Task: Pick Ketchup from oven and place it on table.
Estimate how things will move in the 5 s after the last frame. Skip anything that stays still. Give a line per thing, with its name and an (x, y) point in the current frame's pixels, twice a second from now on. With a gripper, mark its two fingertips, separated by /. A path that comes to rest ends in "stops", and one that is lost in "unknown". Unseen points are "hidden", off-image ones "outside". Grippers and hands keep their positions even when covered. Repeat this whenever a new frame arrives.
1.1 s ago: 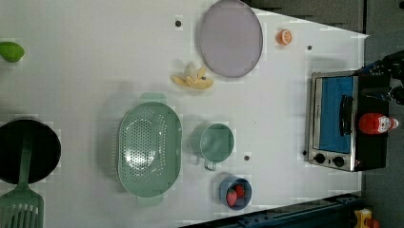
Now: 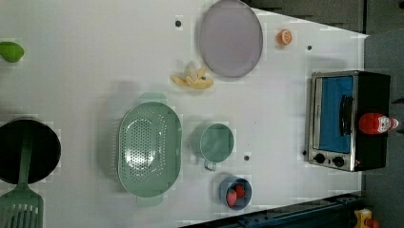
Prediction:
red ketchup bottle: (377, 123) (377, 122) (377, 121) (377, 120) (396, 119) (387, 104) (356, 93) (299, 114) (272, 120) (270, 120) (270, 119)
black two-finger gripper: (392, 103)/(396, 131) (388, 105)/(391, 132) (385, 108)/(387, 132) (381, 110)/(383, 133) outside outside (352, 79)/(365, 102) (292, 101)/(305, 120) (263, 111)/(276, 127) (290, 102)/(303, 122) (326, 89)/(339, 115)

